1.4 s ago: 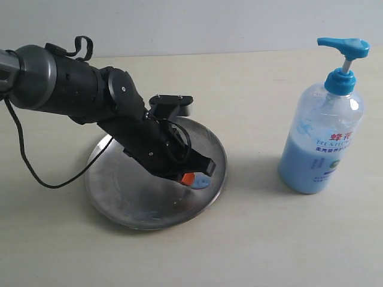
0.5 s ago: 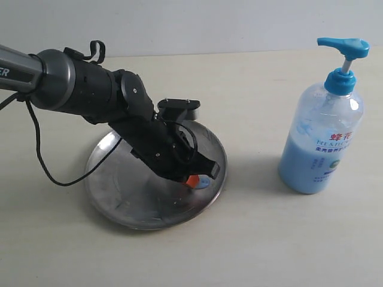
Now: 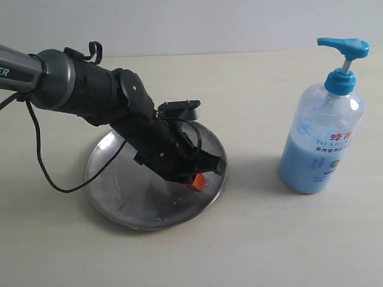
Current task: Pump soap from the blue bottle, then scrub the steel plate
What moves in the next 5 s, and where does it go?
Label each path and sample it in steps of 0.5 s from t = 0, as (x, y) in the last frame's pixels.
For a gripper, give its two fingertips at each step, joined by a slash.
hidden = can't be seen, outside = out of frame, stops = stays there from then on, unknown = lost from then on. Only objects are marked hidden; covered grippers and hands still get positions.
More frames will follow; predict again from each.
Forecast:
blue soap blob: (200, 182) (200, 183) (200, 183) (200, 184) (200, 187) (199, 187) (198, 187) stops
robot's left gripper: (206, 189)/(206, 189) (207, 176)/(208, 176) (204, 178)/(205, 178) (207, 188)/(207, 188) (202, 194)/(203, 195) (202, 177)/(203, 177) (204, 198)/(205, 198) (195, 187)/(195, 187) (199, 177)/(200, 177) (203, 200)/(204, 200) (190, 192)/(191, 192)

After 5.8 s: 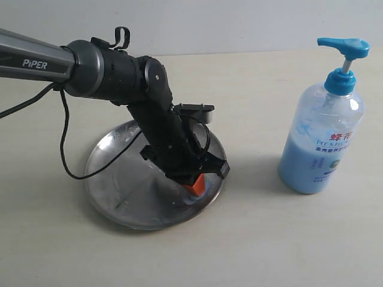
robot's left gripper: (204, 194)/(205, 195) (185, 195)/(185, 195) (208, 179)/(208, 179) (184, 204)/(185, 204) (207, 184)/(208, 185) (182, 199)/(183, 199) (202, 177)/(202, 177) (197, 195)/(198, 195) (195, 181)/(196, 181) (207, 193)/(207, 193) (182, 190)/(182, 191)

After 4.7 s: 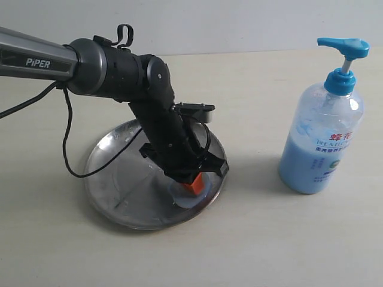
robot's left gripper: (199, 197)/(200, 197) (181, 181)/(181, 182) (192, 138)/(192, 139) (195, 102)/(195, 102) (182, 94)/(183, 94) (146, 70)/(146, 70) outside outside stops

